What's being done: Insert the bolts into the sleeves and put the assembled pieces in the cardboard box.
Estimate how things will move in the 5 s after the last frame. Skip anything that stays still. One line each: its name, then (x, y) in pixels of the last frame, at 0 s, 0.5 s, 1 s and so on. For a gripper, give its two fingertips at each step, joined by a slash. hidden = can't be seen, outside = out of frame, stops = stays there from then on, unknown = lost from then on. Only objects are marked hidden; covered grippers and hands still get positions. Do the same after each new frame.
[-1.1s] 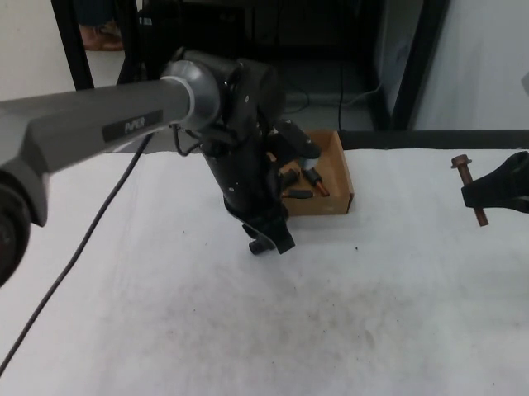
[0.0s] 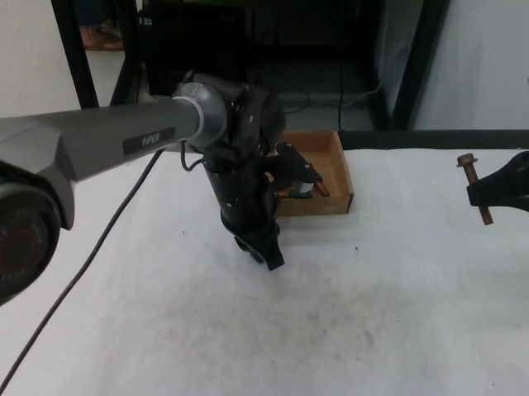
rusty flange bolt: (476, 188) (444, 128) (421, 65) (387, 53) (295, 115) (270, 124) (241, 134) (217, 142) (214, 151) (217, 165) (220, 178)
black cylindrical sleeve: (259, 248) hidden hidden (243, 144) (229, 198) (221, 231) (218, 222) (215, 213) (213, 207) (216, 217) (219, 222)
robot's left gripper: (262, 248)/(268, 259) (294, 195)/(305, 204) (267, 169)/(283, 182) (228, 188)/(247, 201) (219, 192)/(237, 207) (213, 229)/(230, 243) (212, 223)/(229, 237) (211, 212)/(228, 227) (209, 202)/(226, 217) (211, 211)/(228, 226) (215, 215)/(232, 232)
robot's right gripper: (474, 197)/(480, 196) (447, 141)/(452, 142) (420, 68)/(424, 69) (396, 7)/(399, 9) (282, 149)/(286, 143) (259, 138)/(265, 131) (212, 152)/(220, 143) (212, 152)/(220, 142) (209, 160)/(217, 150) (215, 180)/(222, 171) (212, 200)/(220, 191)

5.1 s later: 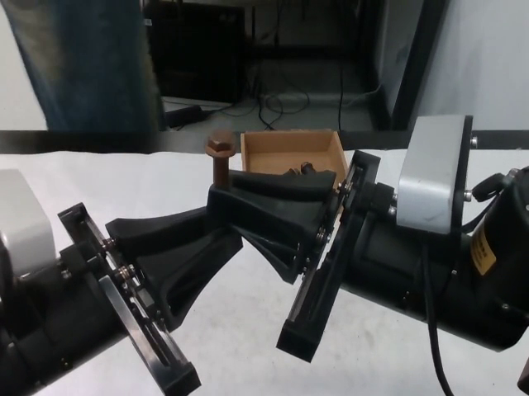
rusty flange bolt: (221, 181) (216, 229) (209, 221) (253, 180) (272, 132) (271, 129) (269, 161) (268, 180) stops
black cylindrical sleeve: (219, 223) (217, 218) (211, 210) (254, 172) (273, 126) (273, 125) (272, 157) (271, 176) stops
robot's left gripper: (215, 217)/(232, 234) (214, 213)/(232, 232) (205, 205)/(223, 224) (234, 184)/(252, 196) (265, 132)/(282, 138) (280, 131)/(294, 133) (274, 169)/(286, 172) (267, 165)/(292, 171) (323, 63)/(334, 68) (335, 44)/(336, 44) (141, 55)/(142, 56)
robot's right gripper: (211, 202)/(219, 191) (178, 241)/(226, 184) (205, 189)/(268, 134) (251, 79)/(331, 22) (462, 25)/outside (510, 64)/outside (503, 93)/outside (501, 99)/outside (504, 87)/outside outside outside

